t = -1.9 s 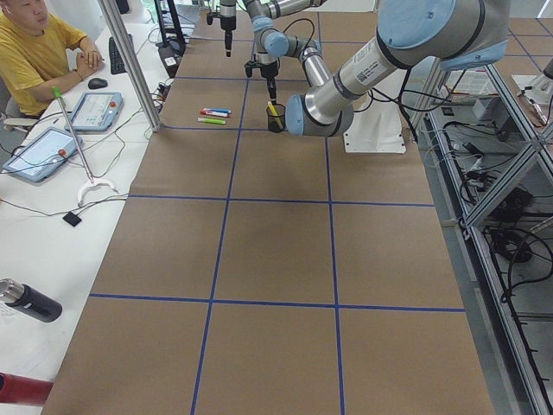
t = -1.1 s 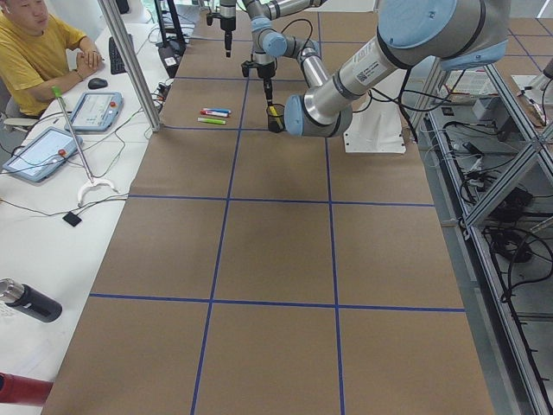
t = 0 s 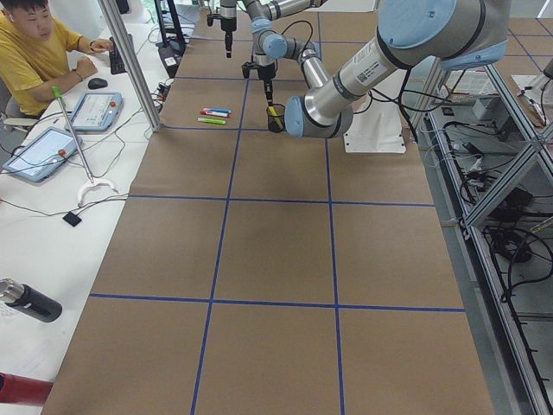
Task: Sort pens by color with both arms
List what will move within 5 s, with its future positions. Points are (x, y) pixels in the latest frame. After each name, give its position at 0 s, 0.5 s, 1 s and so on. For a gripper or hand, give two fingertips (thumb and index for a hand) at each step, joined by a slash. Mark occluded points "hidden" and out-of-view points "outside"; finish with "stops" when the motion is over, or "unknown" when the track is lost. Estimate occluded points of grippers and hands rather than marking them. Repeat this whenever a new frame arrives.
yellow highlighter pen: (276, 116) (276, 113) (273, 107) (267, 95) (260, 84) (239, 81) (207, 86) (198, 97) (203, 111) (208, 124) (213, 128)
human hand on the right: (104, 50)/(113, 49) (117, 42)/(126, 39) (126, 37)/(135, 33) stops
robot's left gripper: (270, 107)/(270, 104) (271, 104)/(271, 102) (269, 97)/(269, 95) (265, 85)/(265, 82) (254, 69)/(254, 66) (232, 73)/(232, 70) (203, 76)/(204, 73) (190, 91)/(191, 87) (203, 111)/(204, 107) (210, 119)/(211, 115) (210, 123)/(215, 106)

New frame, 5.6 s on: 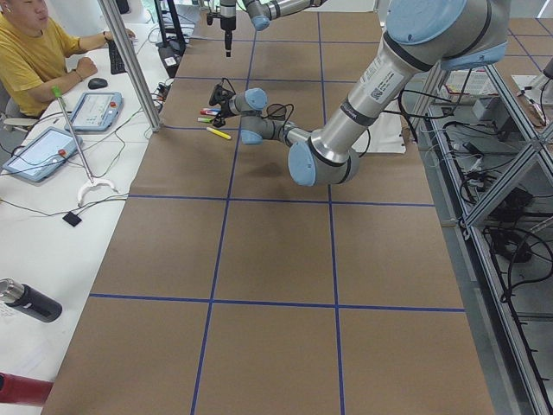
robot's left gripper: (212, 121)/(218, 104) (213, 122)/(221, 106) (210, 132)/(222, 119) (193, 174)/(212, 161) (181, 246)/(200, 223) (215, 297)/(228, 267) (235, 302)/(241, 270) (237, 301)/(242, 270) (238, 300)/(244, 268) (236, 294)/(243, 262) (235, 289)/(242, 257)
robot's right gripper: (229, 56)/(229, 50) (228, 47)/(229, 41) (237, 34)/(236, 27) (254, 16)/(251, 9) (264, 8)/(261, 2) (264, 3)/outside stops

